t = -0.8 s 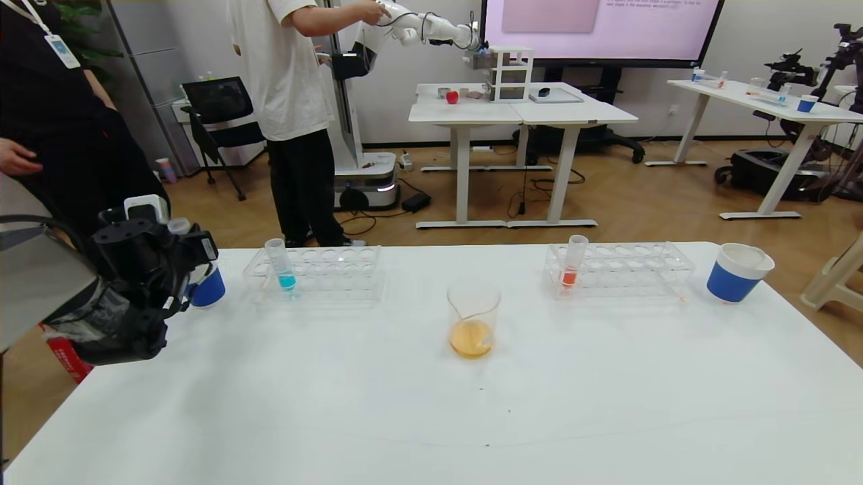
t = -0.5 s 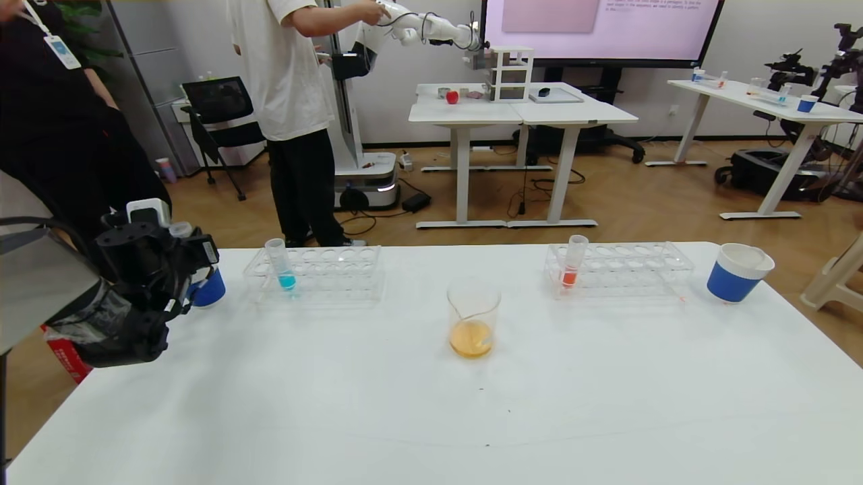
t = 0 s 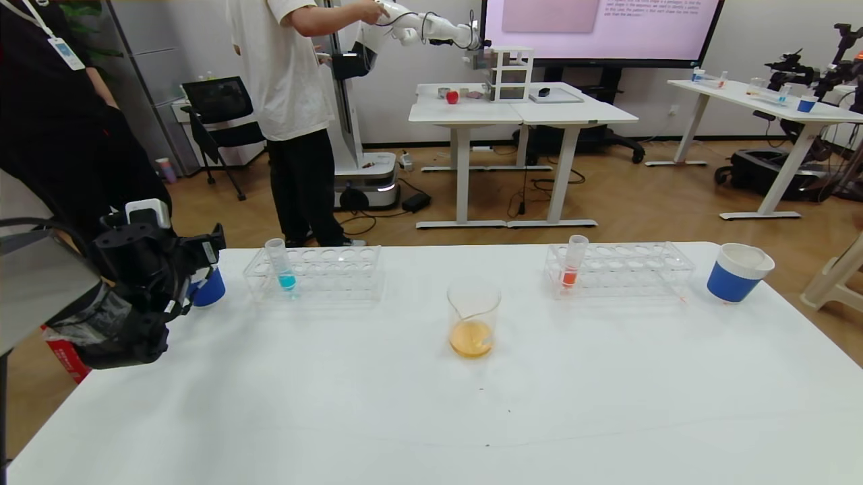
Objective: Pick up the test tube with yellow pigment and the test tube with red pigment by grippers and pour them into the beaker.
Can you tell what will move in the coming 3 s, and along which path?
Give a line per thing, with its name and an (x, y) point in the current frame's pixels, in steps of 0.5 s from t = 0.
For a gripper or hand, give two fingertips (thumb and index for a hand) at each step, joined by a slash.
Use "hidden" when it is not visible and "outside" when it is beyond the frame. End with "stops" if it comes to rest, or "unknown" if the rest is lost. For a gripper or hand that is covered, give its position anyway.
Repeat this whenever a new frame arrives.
human hand on the right: (379, 5)/(388, 15) (375, 4)/(382, 14) (367, 9)/(374, 20) (359, 16)/(366, 26) (361, 28)/(368, 38) (364, 41)/(371, 50) (365, 48)/(372, 57)
robot's left gripper: (157, 239)/(218, 227) (198, 203)/(259, 196) (228, 154)/(296, 151) (107, 95)/(205, 93) outside outside outside

